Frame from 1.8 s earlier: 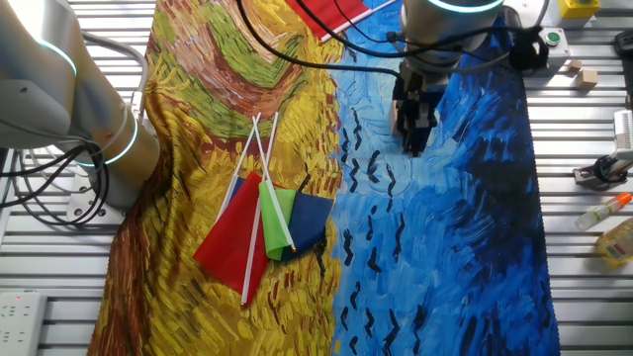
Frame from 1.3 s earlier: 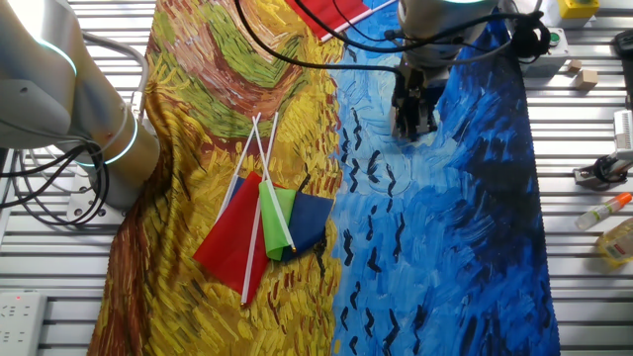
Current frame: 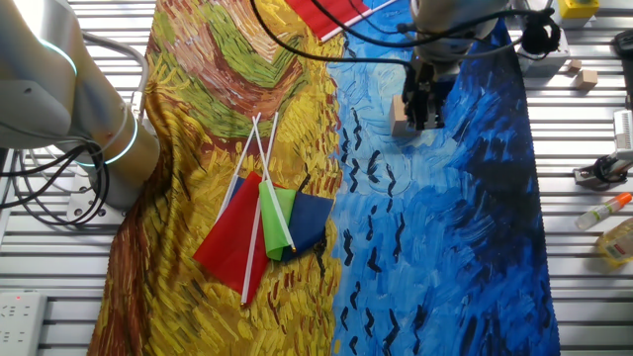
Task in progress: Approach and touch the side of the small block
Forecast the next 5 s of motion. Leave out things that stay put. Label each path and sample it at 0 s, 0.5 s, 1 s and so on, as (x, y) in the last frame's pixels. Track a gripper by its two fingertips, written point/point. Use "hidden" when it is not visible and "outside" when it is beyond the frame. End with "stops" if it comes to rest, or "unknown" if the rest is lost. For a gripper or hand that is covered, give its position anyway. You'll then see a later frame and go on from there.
gripper: (411, 128)/(411, 128) (432, 119)/(432, 119) (431, 121)/(431, 121) (431, 126)/(431, 126) (428, 131)/(428, 131) (425, 135)/(425, 135) (423, 132)/(423, 132) (423, 133)/(423, 133) (425, 132)/(425, 132) (422, 133)/(422, 133) (416, 134)/(416, 134)

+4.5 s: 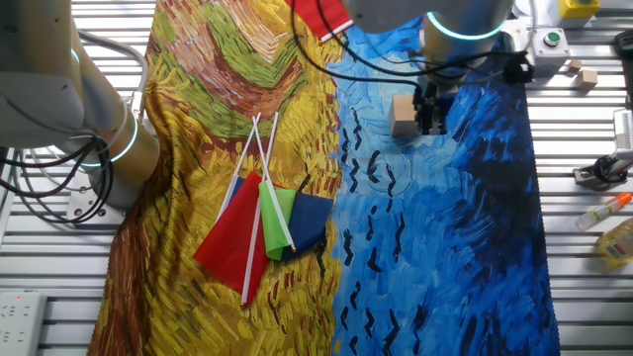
gripper: (421, 133)/(421, 133) (415, 134)/(415, 134) (414, 131)/(414, 131) (414, 130)/(414, 130) (414, 131)/(414, 131) (414, 139)/(414, 139) (423, 139)/(423, 139) (438, 134)/(438, 134) (439, 124)/(439, 124) (437, 123)/(437, 123) (434, 120)/(434, 120)

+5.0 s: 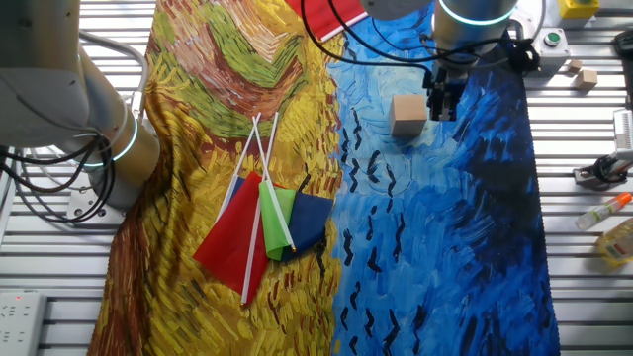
gripper: (434, 121)/(434, 121) (432, 118)/(432, 118) (429, 121)/(429, 121) (430, 120)/(430, 120) (440, 117)/(440, 117) (446, 116)/(446, 116) stops

